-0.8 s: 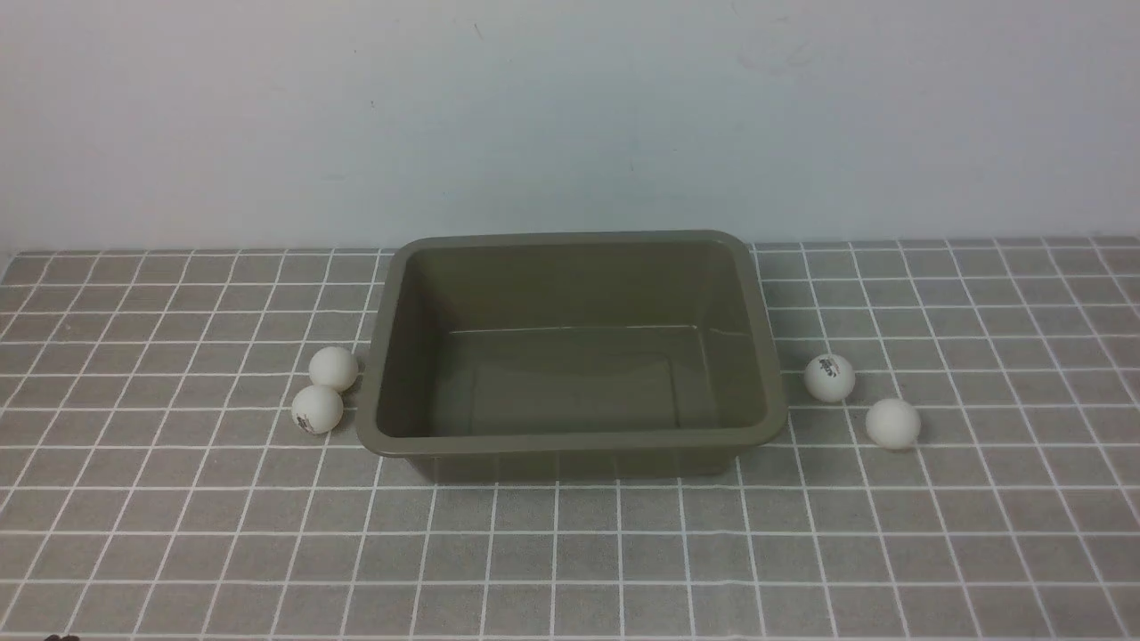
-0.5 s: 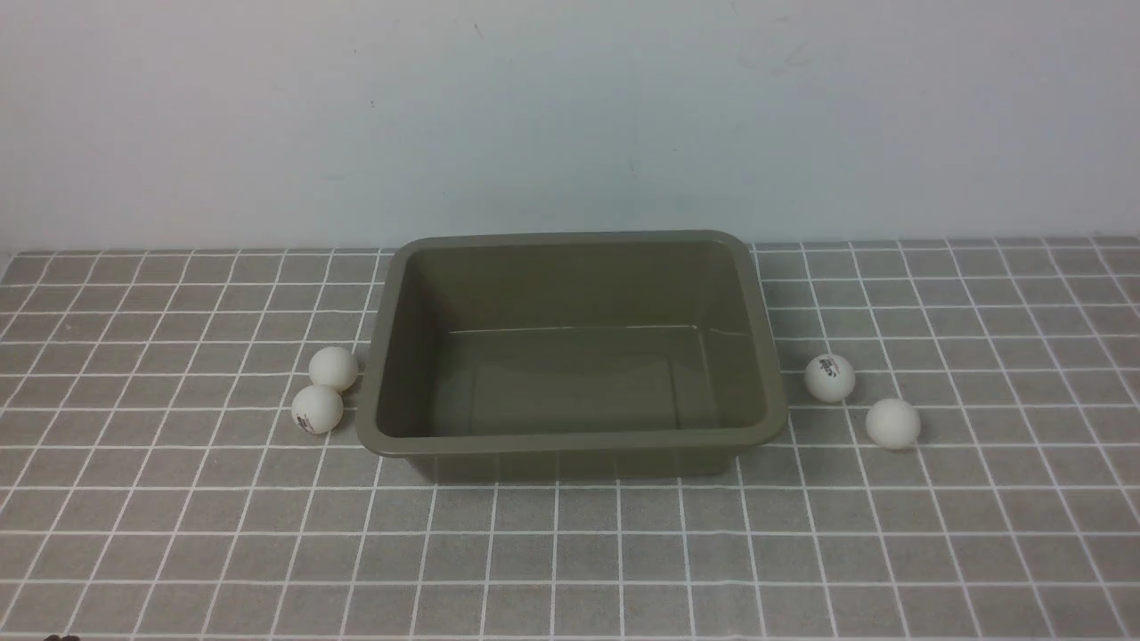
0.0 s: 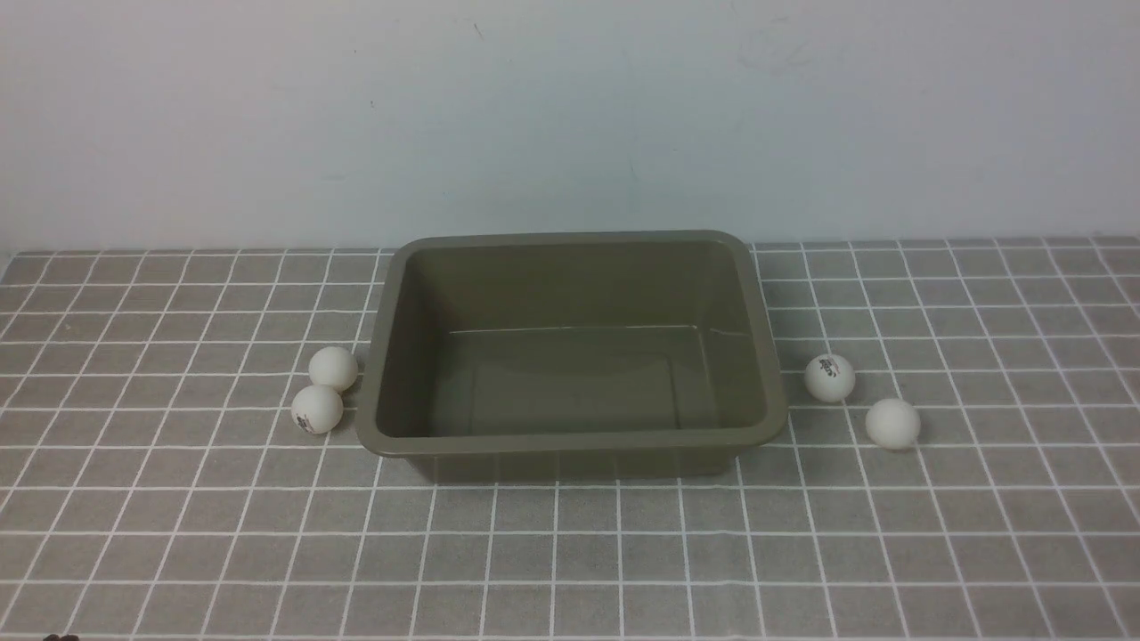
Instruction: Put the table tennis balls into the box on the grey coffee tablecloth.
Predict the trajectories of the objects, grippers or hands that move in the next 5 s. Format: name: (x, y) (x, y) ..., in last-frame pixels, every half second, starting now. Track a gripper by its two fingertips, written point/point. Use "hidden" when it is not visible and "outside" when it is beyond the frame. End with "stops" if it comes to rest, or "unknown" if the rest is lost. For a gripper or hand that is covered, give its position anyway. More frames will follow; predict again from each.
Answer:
white table tennis ball: (317, 410) (317, 410) (317, 410) (316, 410) (315, 410) (305, 427) (330, 297) (447, 377) (517, 390) (554, 373) (558, 370)
white table tennis ball: (333, 369) (333, 369) (333, 369) (333, 369) (333, 369) hidden (333, 369) (334, 369) (336, 369) (336, 369) (284, 344)
white table tennis ball: (892, 424) (892, 424) (892, 424) (890, 424) (889, 424) (889, 427) (889, 427) (893, 418) (772, 316) (647, 322) (613, 368)
robot's left gripper: outside outside (160, 419)/(160, 419) (269, 409)/(269, 409) (289, 382)/(328, 385) (297, 411)/(337, 414) (321, 299)/(365, 302) (460, 368)/(513, 380) (230, 240)/(230, 240) (280, 346)/(322, 348) (305, 376)/(342, 380)
robot's right gripper: outside outside outside outside outside (1124, 393)/(1129, 394) (951, 371)/(1026, 378) (859, 424)/(919, 427) (770, 247)/(814, 247) (646, 255)/(715, 237) (860, 208)/(915, 196)

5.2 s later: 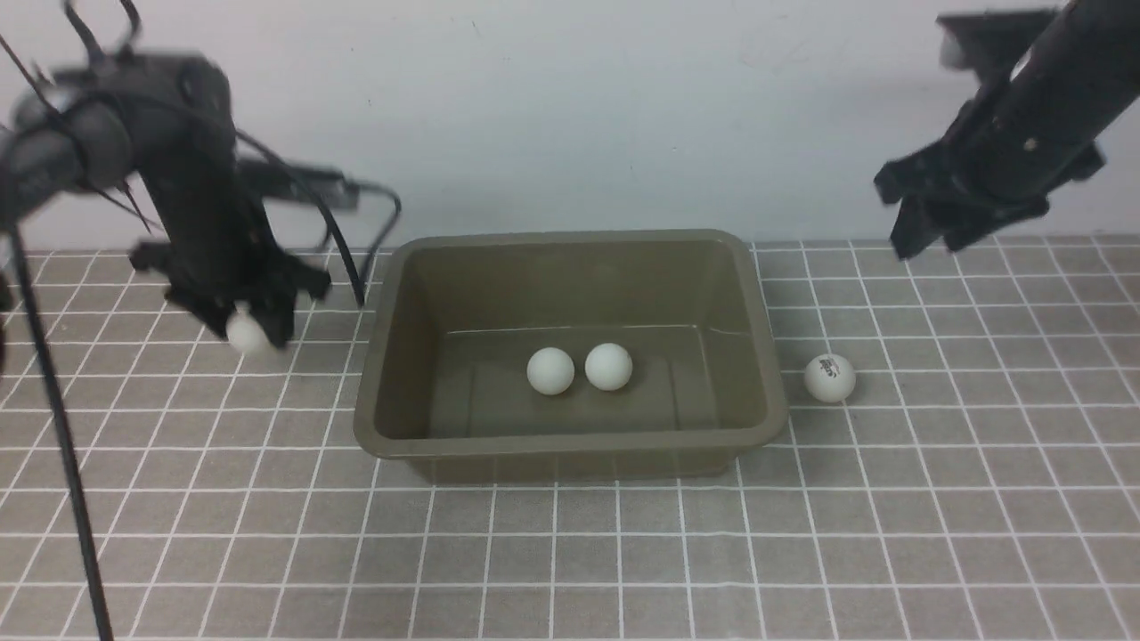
white table tennis ball: (550, 370) (534, 385) (615, 443) (683, 440) (705, 441) stops
white table tennis ball: (249, 328) (472, 269) (458, 338) stops
white table tennis ball: (609, 367) (586, 369) (579, 370) stops
white table tennis ball: (830, 377) (832, 377) (816, 174) (652, 363) (596, 415) (571, 414) (564, 409) (561, 411) (560, 415) (563, 417) (574, 417)
robot's left gripper: (243, 335)/(286, 343) (464, 269)/(507, 276) (396, 149)/(398, 149) (166, 337)/(166, 337) (41, 488)/(41, 488) (71, 554)/(71, 554) (62, 585)/(62, 585) (49, 622)/(49, 622) outside stops
robot's right gripper: (899, 248)/(940, 243) (804, 378)/(860, 377) (779, 187)/(822, 188) (749, 158)/(823, 136) outside outside outside outside outside outside outside

